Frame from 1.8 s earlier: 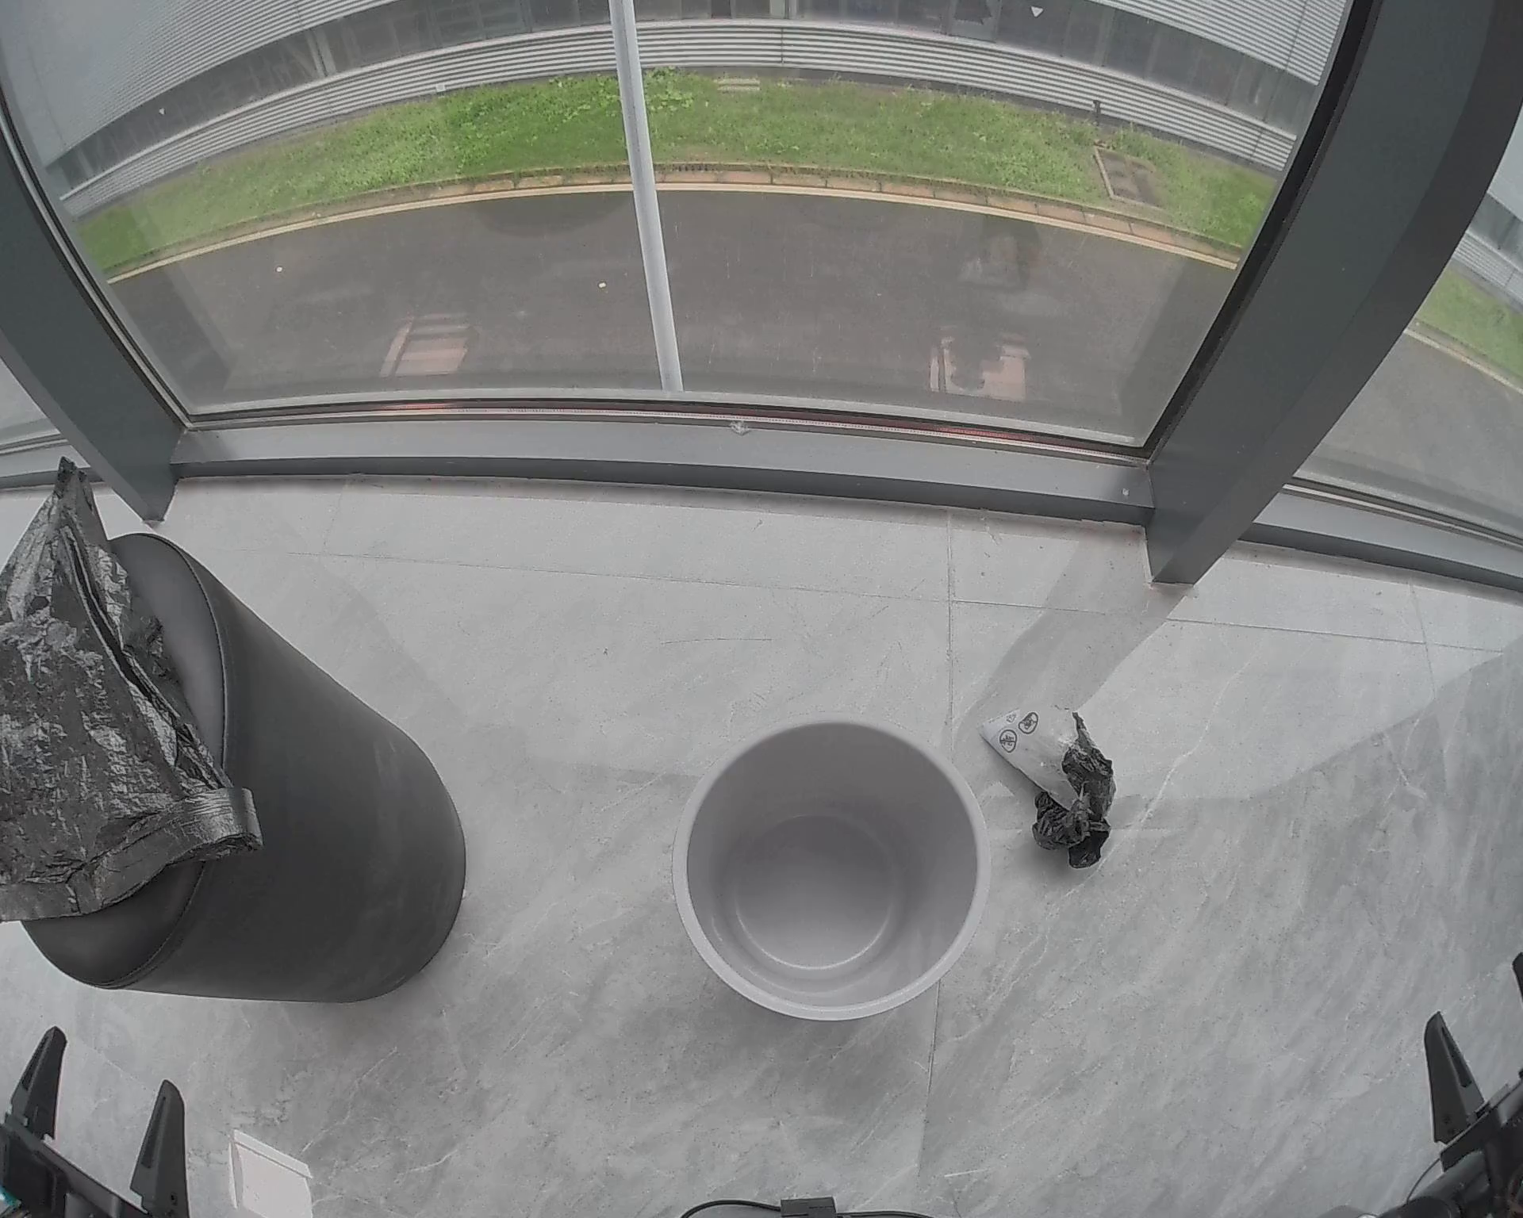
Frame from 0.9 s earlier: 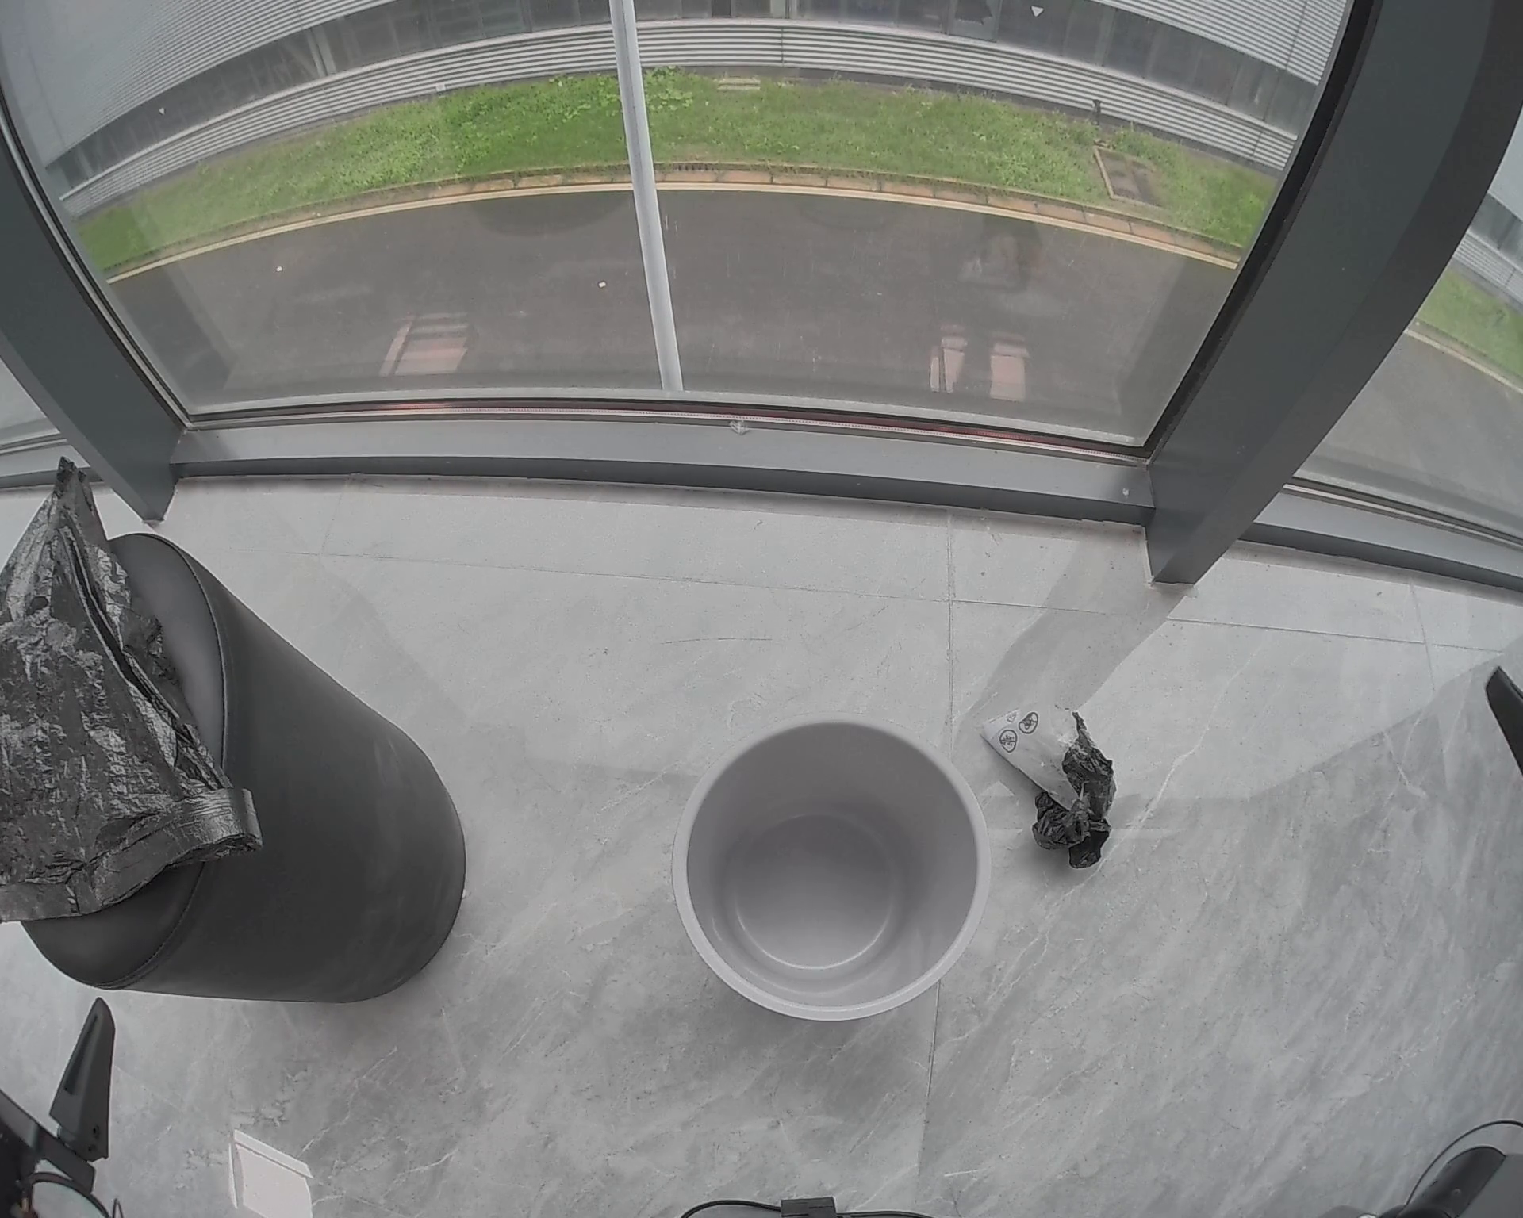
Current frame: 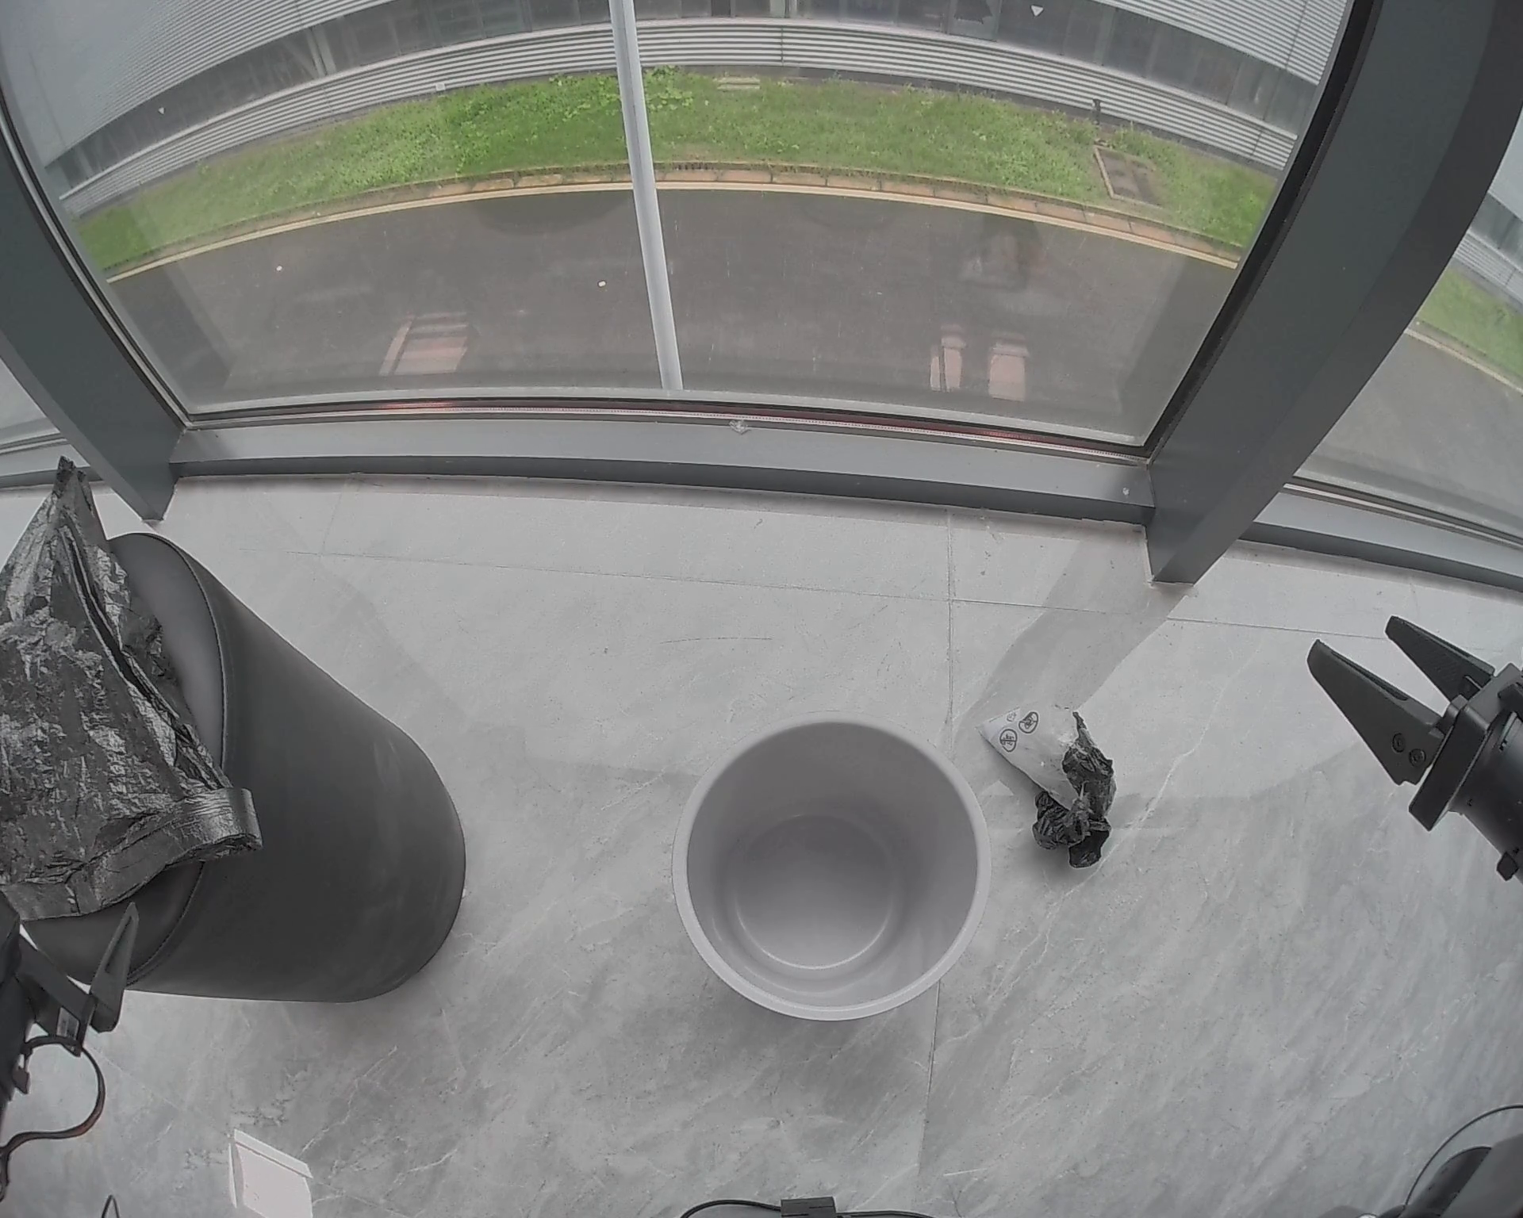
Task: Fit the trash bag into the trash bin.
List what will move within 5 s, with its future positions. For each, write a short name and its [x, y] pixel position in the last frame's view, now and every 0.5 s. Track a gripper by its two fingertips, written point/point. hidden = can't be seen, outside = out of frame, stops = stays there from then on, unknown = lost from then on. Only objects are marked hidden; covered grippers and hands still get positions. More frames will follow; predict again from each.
black trash bag: [90, 737] [90, 737] [90, 737] [90, 737] [90, 734] [90, 727] [81, 714] [90, 683] [134, 660] [239, 557] [444, 495]
robot's left gripper: [11, 788]/[137, 913] [52, 800]/[172, 919] [83, 778]/[198, 896] [96, 728]/[210, 839] [107, 704]/[218, 813] [106, 689]/[216, 797] [163, 724]/[170, 730] [168, 685]/[174, 688] [197, 591]/[202, 587] [270, 422]/[269, 410] [430, 228]/[430, 214]
robot's right gripper: [1322, 651]/[1394, 627] [1305, 663]/[1380, 639] [1295, 670]/[1371, 646] [1285, 676]/[1363, 653] [1284, 677]/[1362, 653] [1287, 668]/[1364, 645] [1286, 672]/[1364, 649] [1292, 673]/[1370, 651] [1284, 693]/[1361, 668] [1157, 793]/[1238, 736] [916, 898]/[1047, 796]

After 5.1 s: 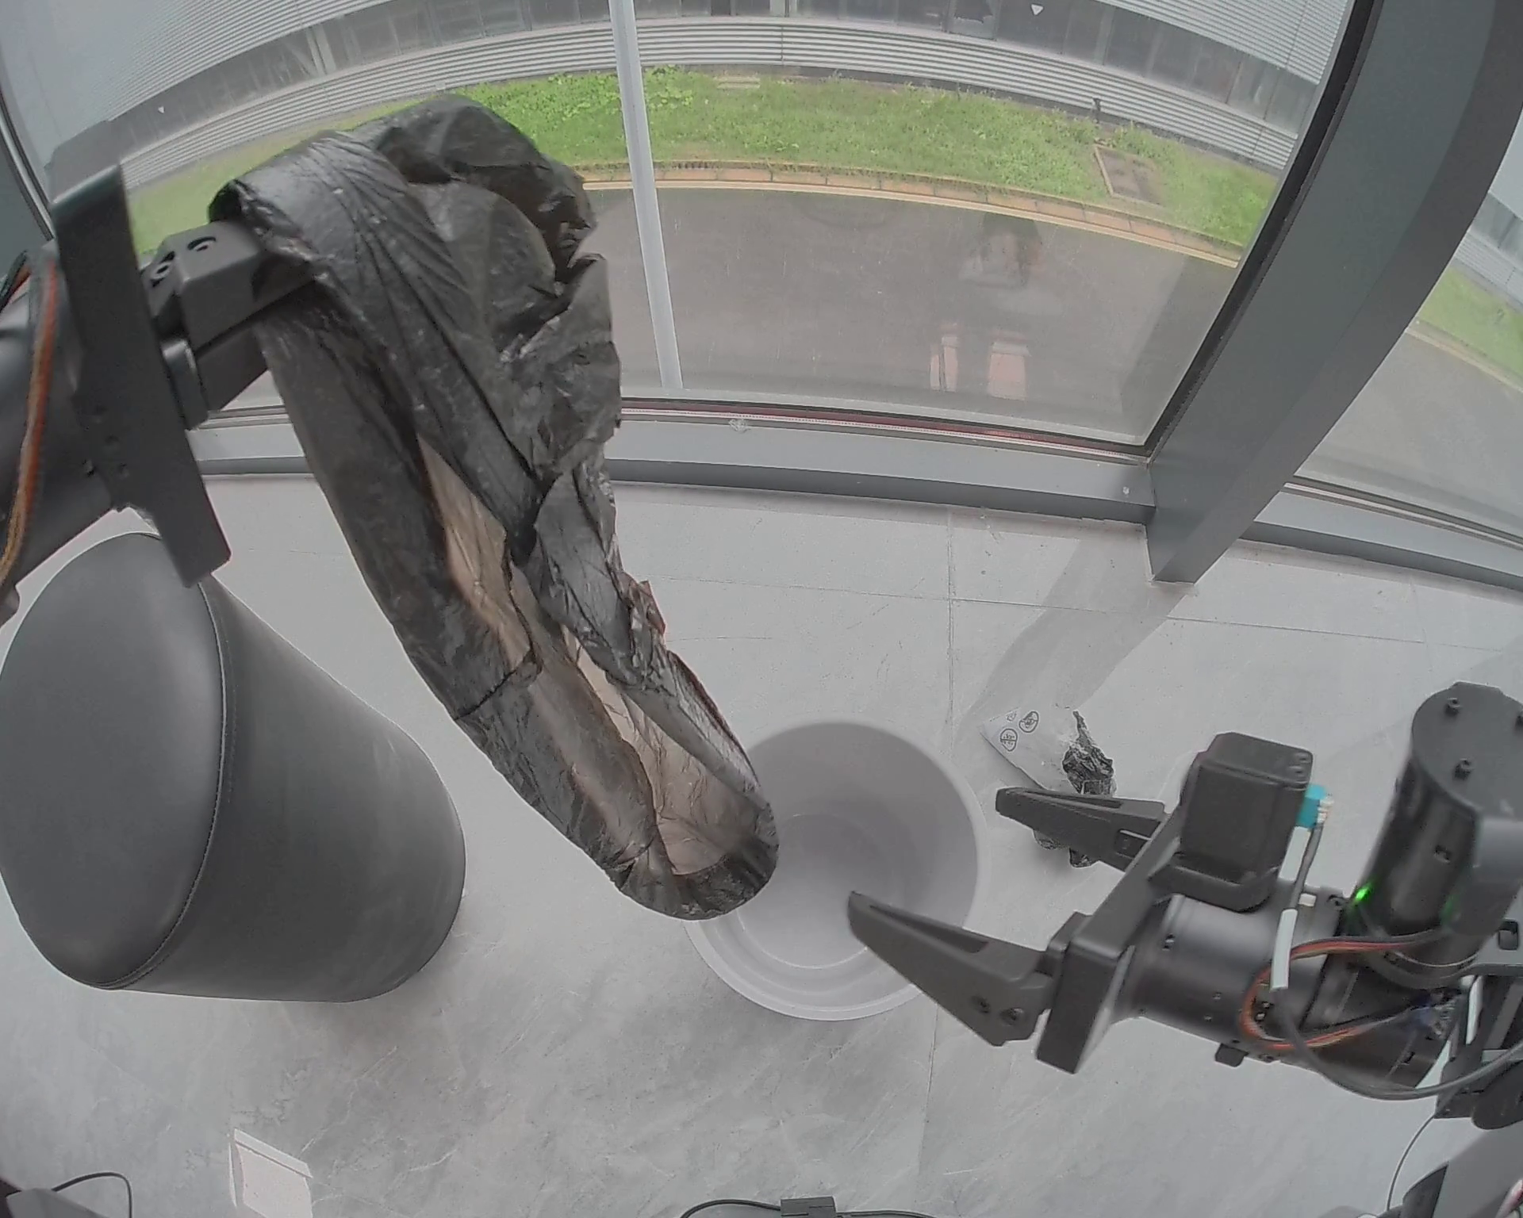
black trash bag: [488, 488] [566, 442] [609, 452] [578, 447] [571, 470] [585, 546] [656, 781] [725, 879] [783, 955] [808, 965] [806, 921]
robot's left gripper: [469, 243]/[470, 228] [591, 279]/[594, 265] [615, 275]/[619, 261] [596, 276]/[599, 261] [576, 276]/[579, 262] [567, 315]/[570, 302] [551, 693]/[557, 691] [571, 887]/[576, 889] [641, 948]/[644, 950] [653, 963]/[656, 961] [671, 900]/[673, 897]
robot's right gripper: [862, 904]/[1003, 802] [671, 841]/[835, 758] [605, 854]/[767, 783] [595, 815]/[756, 752] [660, 797]/[693, 784] [706, 848]/[713, 845] [876, 953]/[882, 948] [962, 950]/[966, 947] [965, 952]/[968, 950] [996, 1007]/[1000, 1006] [961, 916]/[965, 916]

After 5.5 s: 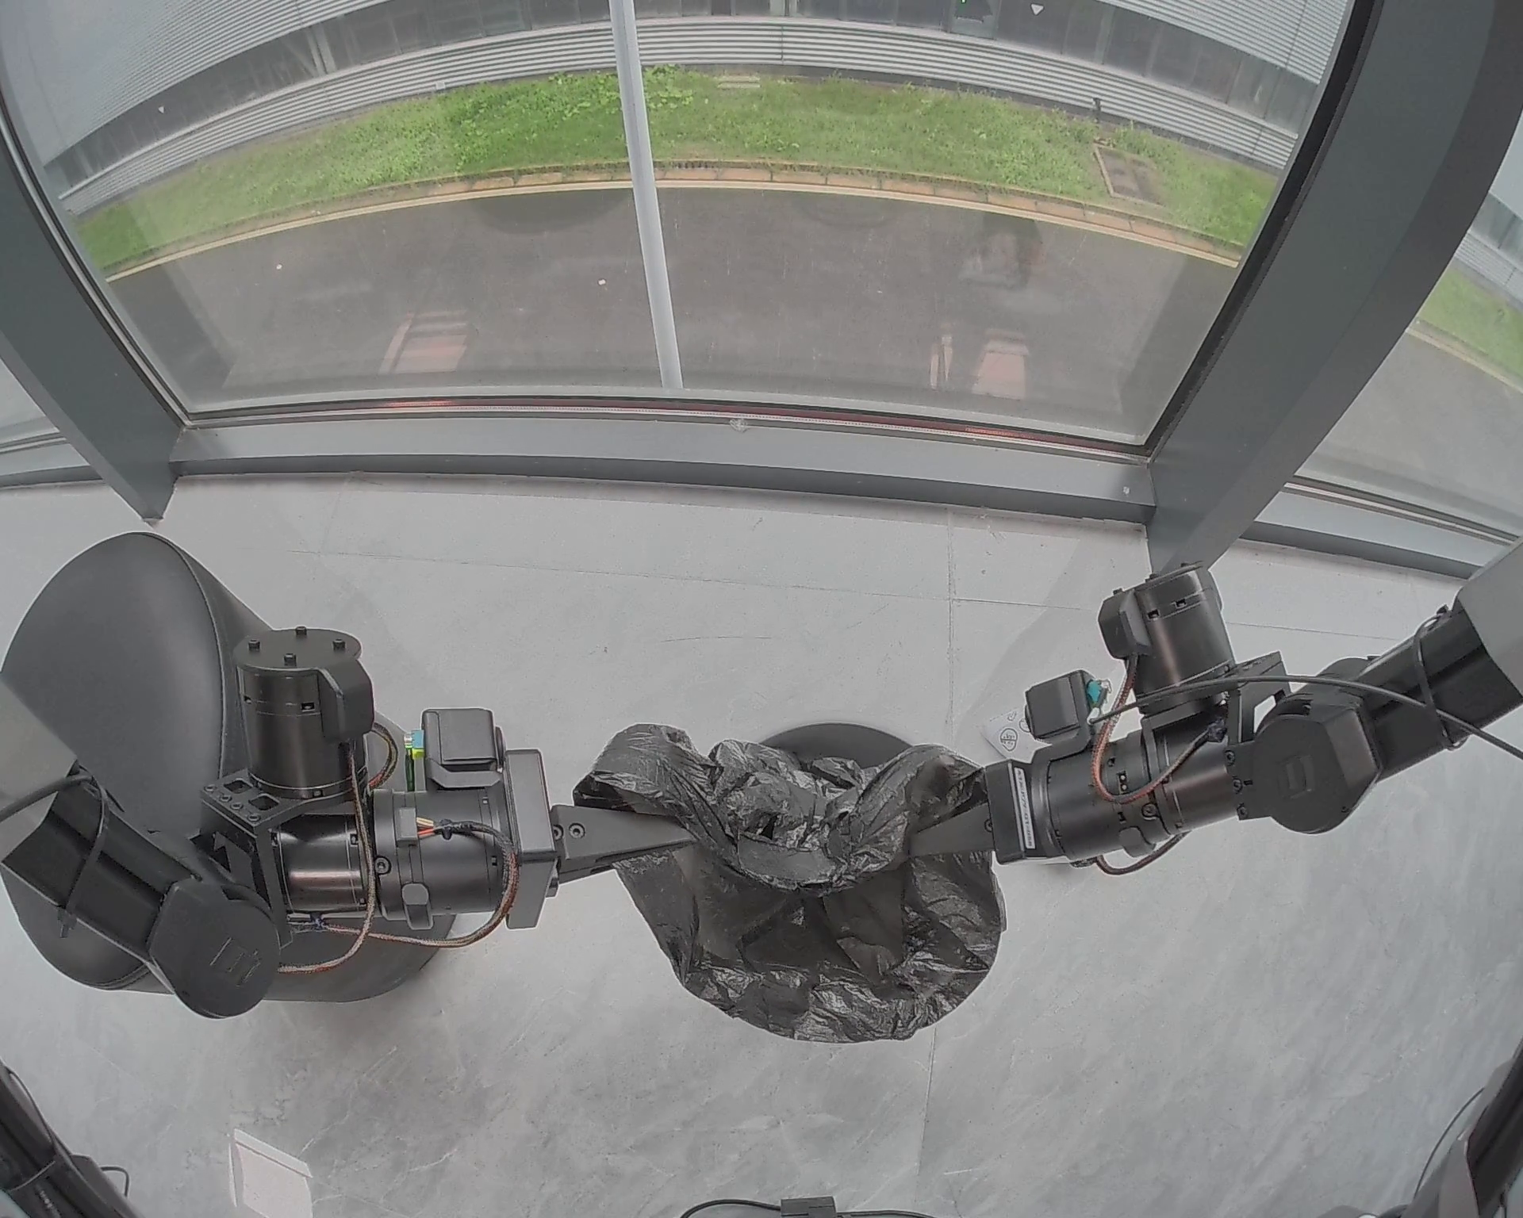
black trash bag: [804, 878] [783, 861] [769, 851] [782, 872] [800, 885] [811, 894] [816, 894] [821, 892] [825, 889] [841, 886] [864, 898]
robot's left gripper: [693, 847]/[695, 844] [651, 796]/[653, 792] [654, 804]/[656, 800] [671, 873]/[673, 870] [679, 865]/[681, 861] [687, 886]/[689, 882] [690, 892]/[692, 888] [709, 904]/[711, 900] [694, 876]/[697, 874] [700, 885]/[705, 884] [721, 922]/[726, 921]
robot's right gripper: [914, 847]/[917, 848] [866, 799]/[870, 800] [859, 822]/[863, 822] [884, 890]/[888, 890] [944, 881]/[948, 881] [967, 897]/[970, 896] [979, 896]/[983, 896] [984, 894]/[987, 894] [993, 889]/[996, 888] [996, 887]/[1000, 887] [1024, 906]/[1028, 906]

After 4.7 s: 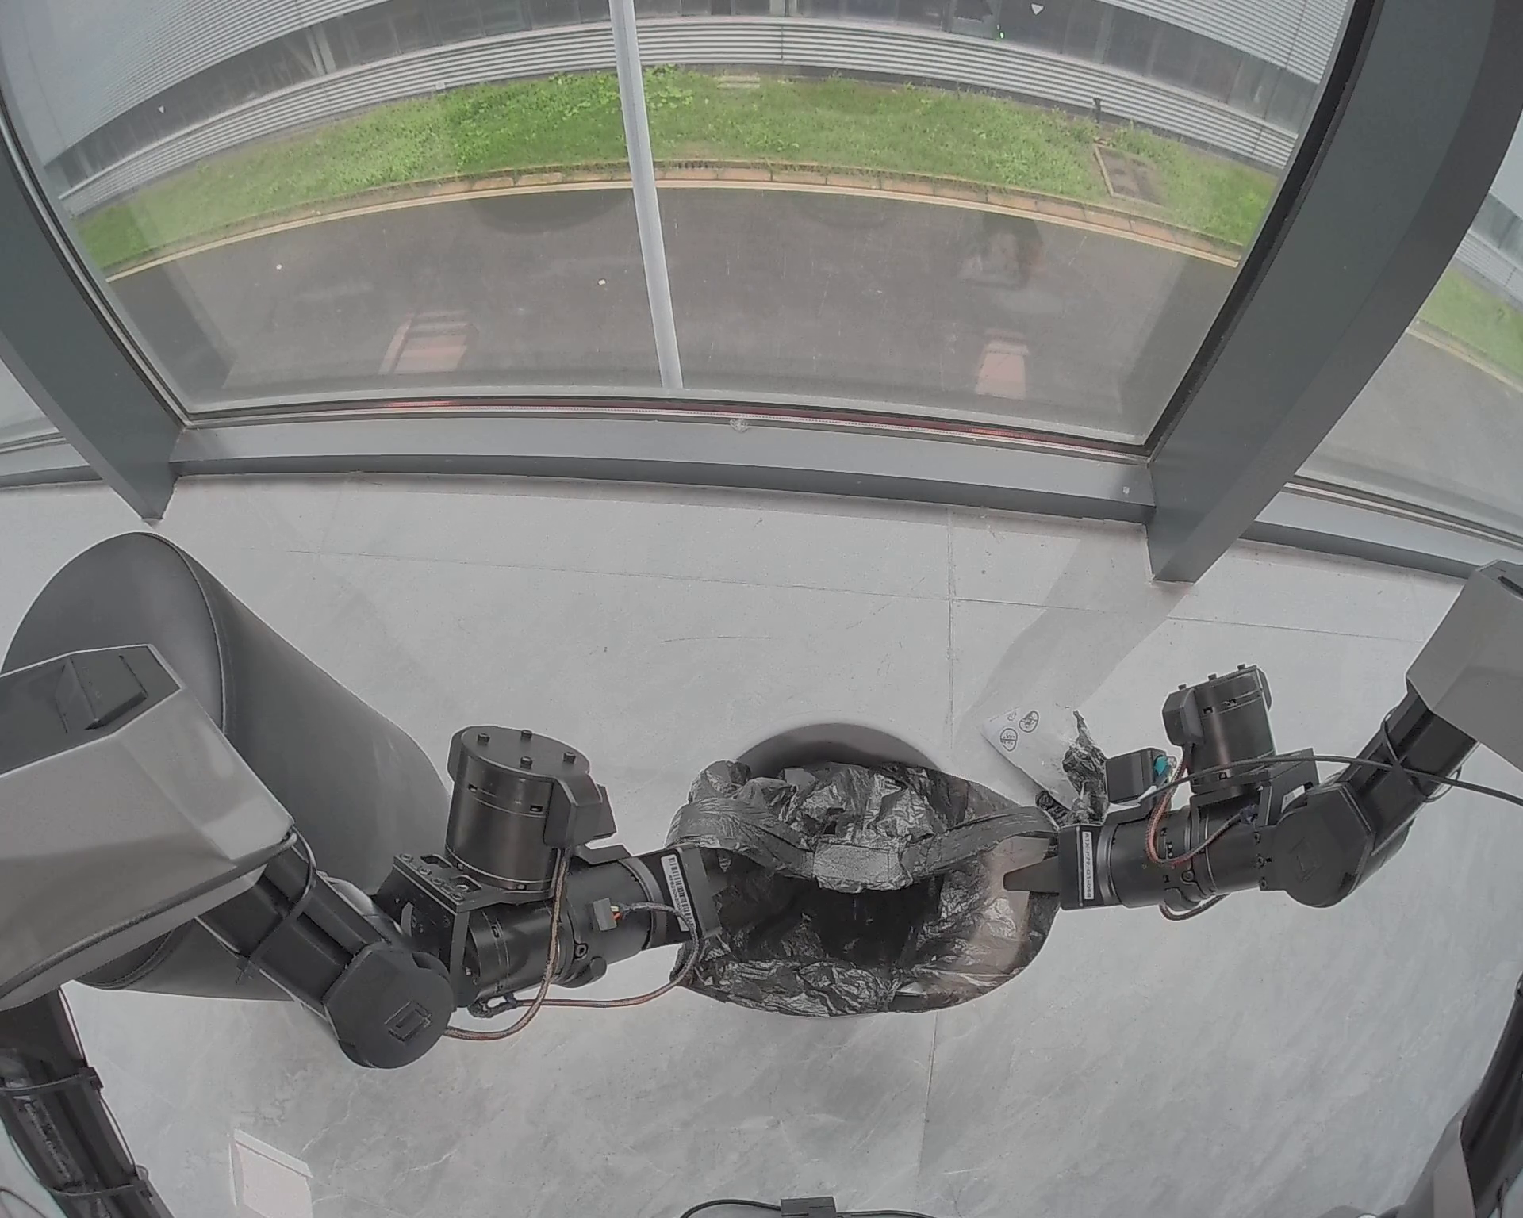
black trash bag: [854, 885] [871, 906] [880, 918] [874, 910] [868, 898] [858, 892] [849, 890] [846, 890] stops
robot's left gripper: [717, 892]/[722, 891] [721, 930]/[726, 929] [733, 953]/[739, 951] [736, 963]/[741, 961] [702, 875]/[707, 873] stops
robot's right gripper: [1009, 883]/[1012, 883] [1030, 925]/[1034, 925] [1036, 949]/[1039, 948] [1034, 918]/[1038, 917] [1039, 866]/[1042, 866] [1008, 859]/[1066, 854] [963, 812]/[1046, 793] [861, 860]/[972, 774] [800, 931]/[893, 834] [817, 882]/[878, 829] [873, 826]/[877, 823]

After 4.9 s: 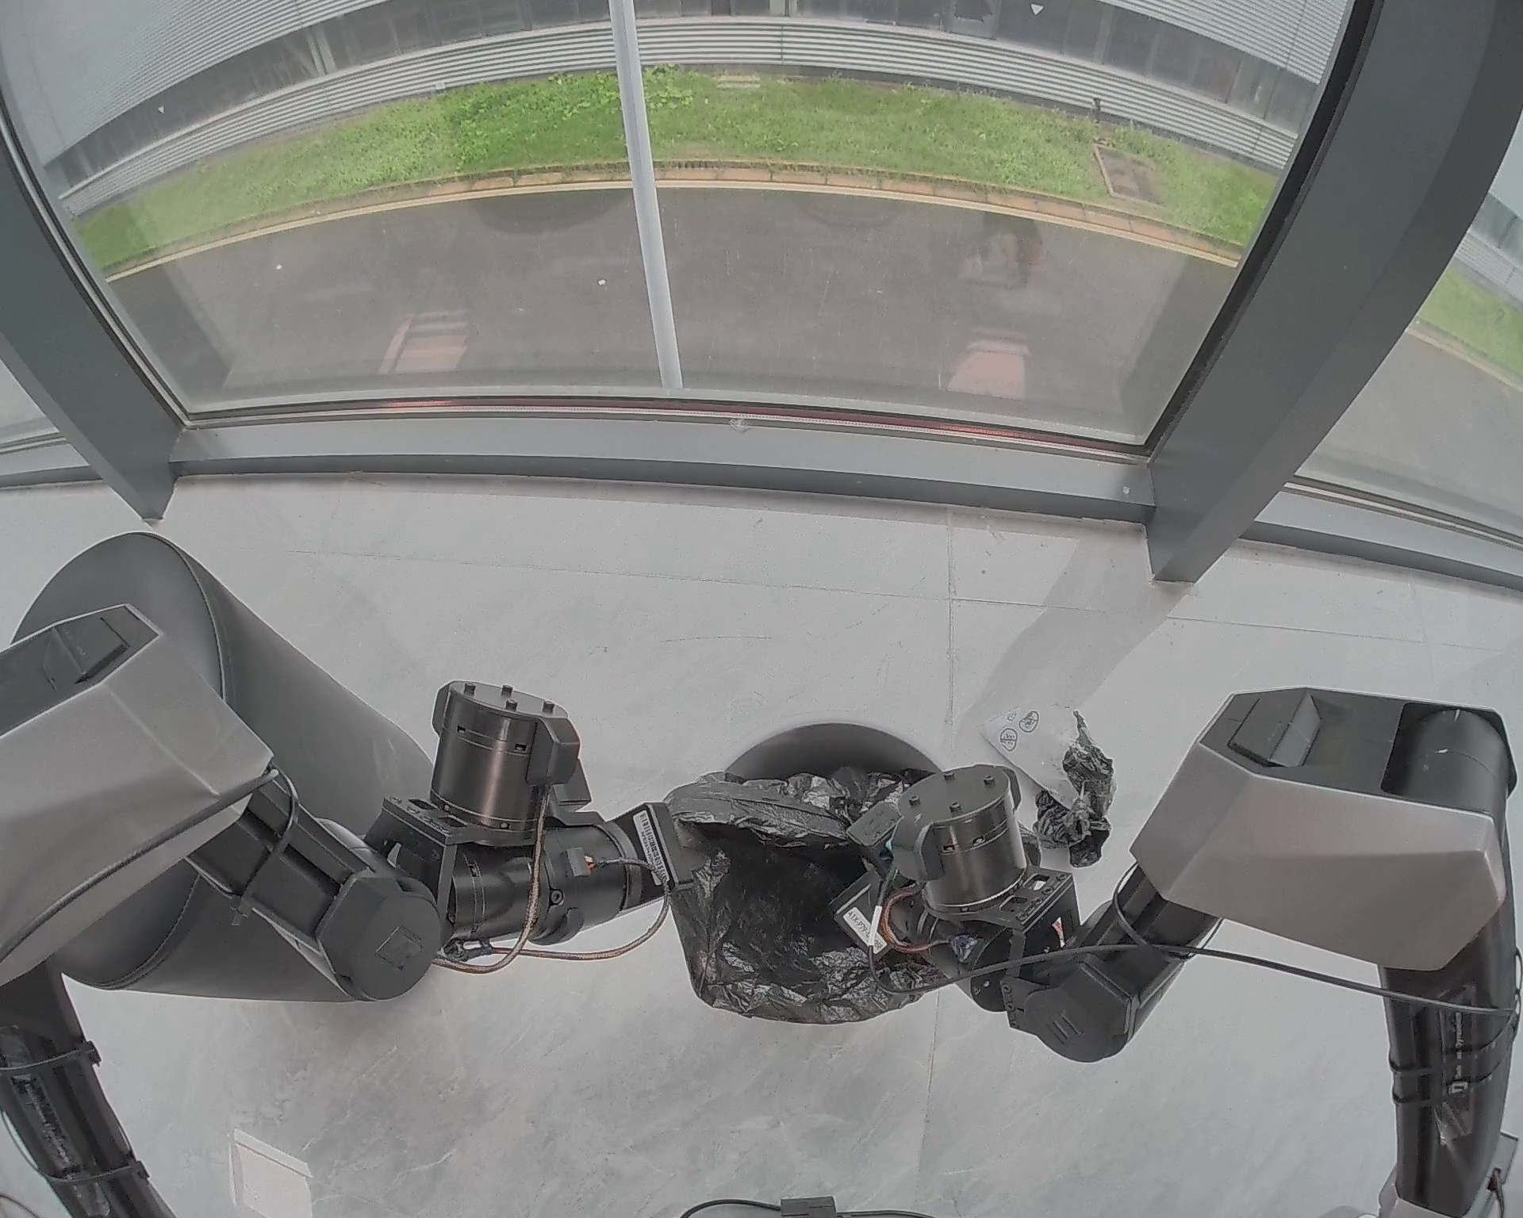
black trash bag: [838, 890] [828, 875] [835, 854] stops
robot's left gripper: [698, 874]/[702, 872] [690, 846]/[695, 844] [683, 842]/[688, 841] [672, 831]/[676, 829] [670, 834]/[674, 832] [660, 832]/[669, 829] [605, 843]/[701, 813] [568, 822]/[672, 805] [549, 817]/[655, 801] [565, 840]/[682, 832] [614, 848]/[736, 868]
robot's right gripper: [865, 840]/[869, 836] [899, 753]/[904, 749] [911, 680]/[916, 677] [889, 683]/[894, 680] [839, 709]/[942, 651] [838, 703]/[945, 645] [839, 695]/[948, 639] [840, 688]/[950, 632] [845, 692]/[955, 638] [868, 689]/[985, 637] [890, 702]/[1007, 653]

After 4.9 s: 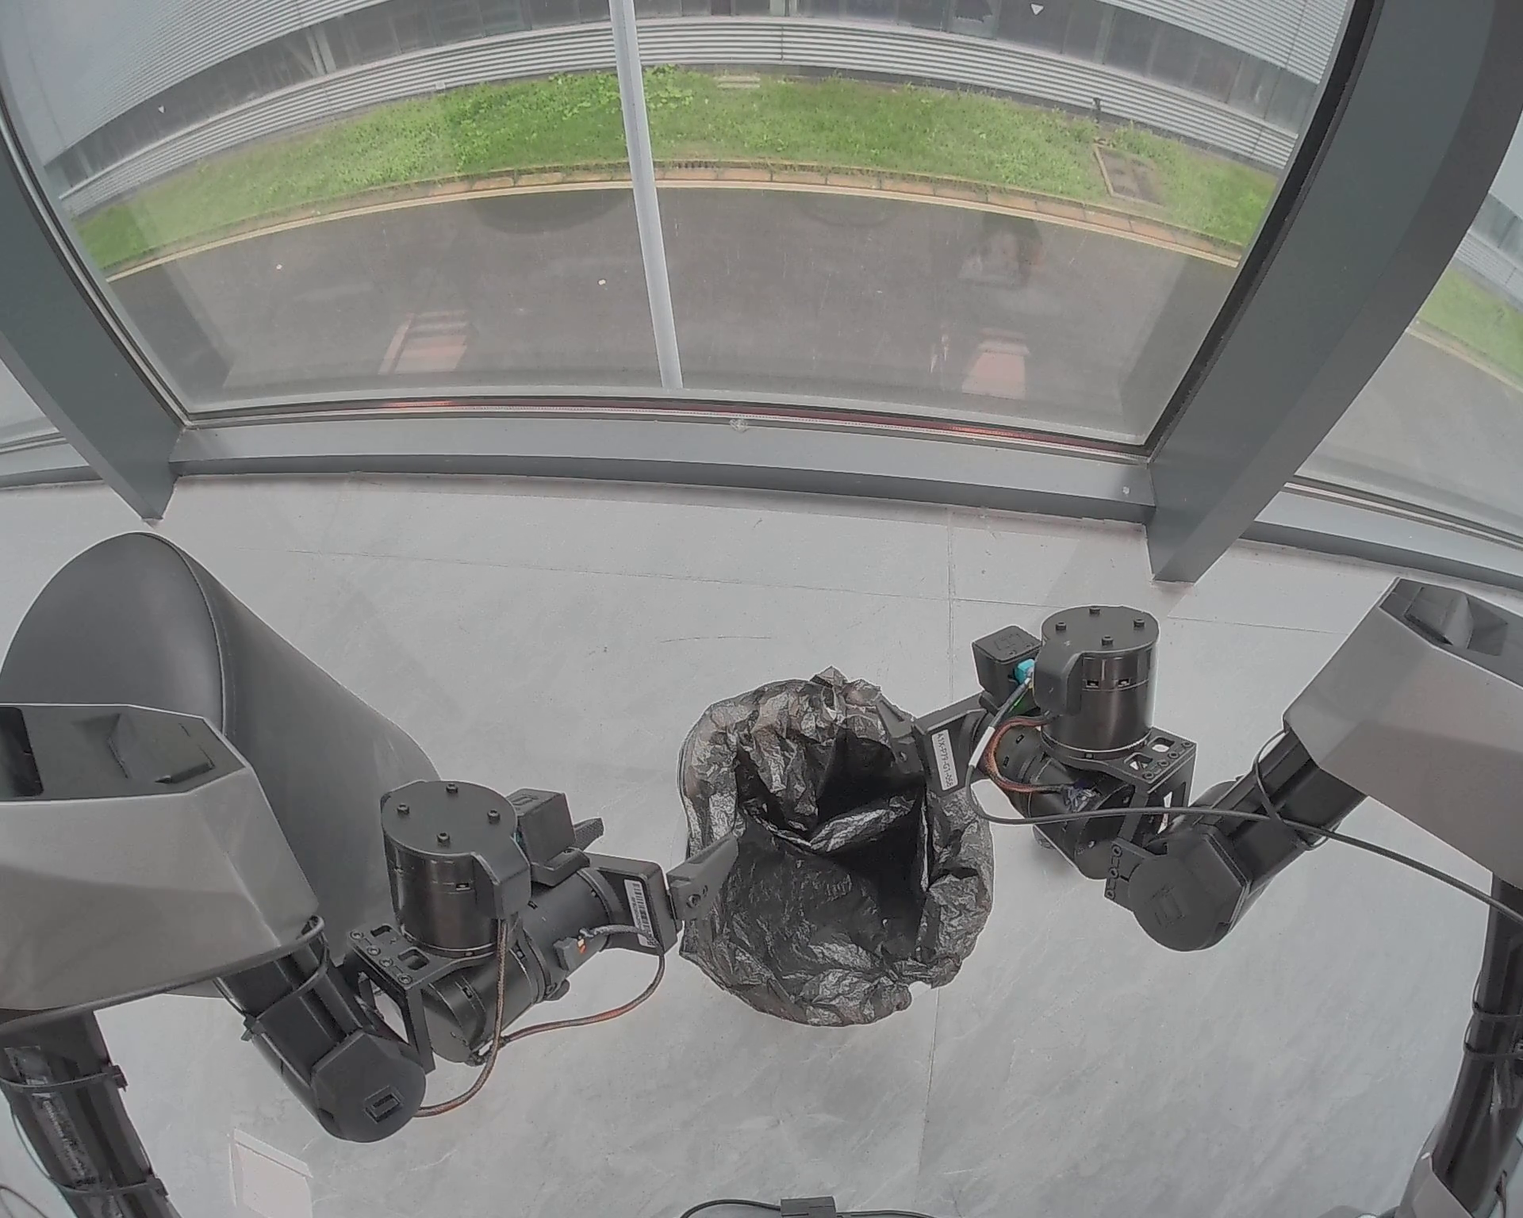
robot's left gripper: [607, 840]/[729, 855] [636, 852]/[754, 882] [595, 820]/[708, 838] [553, 798]/[663, 809] [555, 829]/[661, 834] [569, 850]/[670, 843] [575, 870]/[675, 863] [546, 845]/[646, 833] [463, 773]/[566, 742] [311, 706]/[410, 670] [244, 688]/[333, 650]
robot's right gripper: [887, 702]/[1005, 653] [902, 702]/[1017, 660] [913, 707]/[1027, 668] [914, 712]/[1027, 672] [913, 717]/[1026, 677] [913, 719]/[1026, 678] [913, 718]/[1026, 678] [918, 713]/[1032, 674] [840, 754]/[964, 705] [757, 848]/[876, 786] [711, 806]/[827, 753]

